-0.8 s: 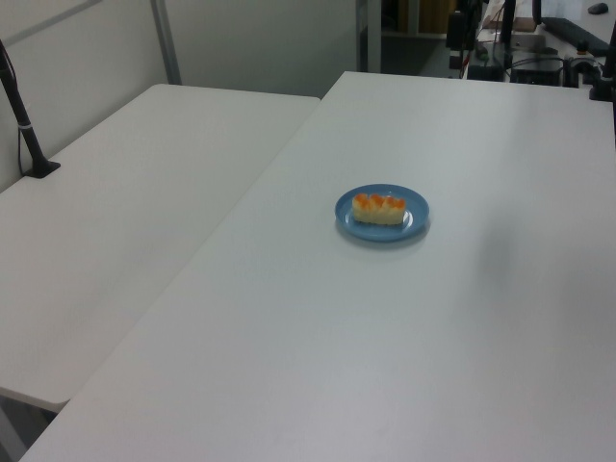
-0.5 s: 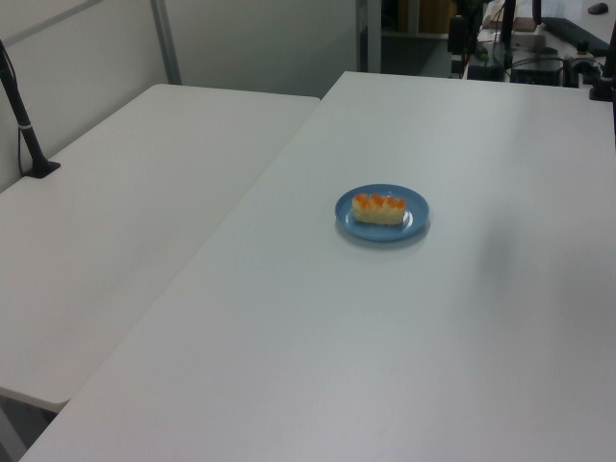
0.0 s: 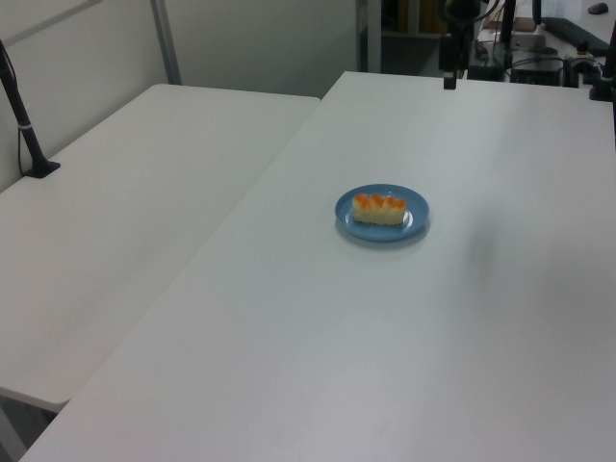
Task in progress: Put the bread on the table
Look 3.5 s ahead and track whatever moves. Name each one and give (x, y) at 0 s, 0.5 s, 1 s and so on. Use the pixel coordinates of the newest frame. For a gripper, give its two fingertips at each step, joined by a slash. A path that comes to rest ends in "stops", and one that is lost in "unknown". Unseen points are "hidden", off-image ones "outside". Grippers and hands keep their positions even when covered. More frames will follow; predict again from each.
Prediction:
yellow bread with orange top: (378, 209) (378, 209) (378, 209) (378, 209) (372, 210) (366, 238) (367, 272) (369, 281)
gripper: (463, 70)/(451, 89) (410, 141)/(400, 163) (389, 187)/(379, 211) (388, 204)/(381, 222) (381, 204)/(377, 215) (371, 241)/(367, 254) (377, 263)/(370, 288) (379, 220)/(367, 251)

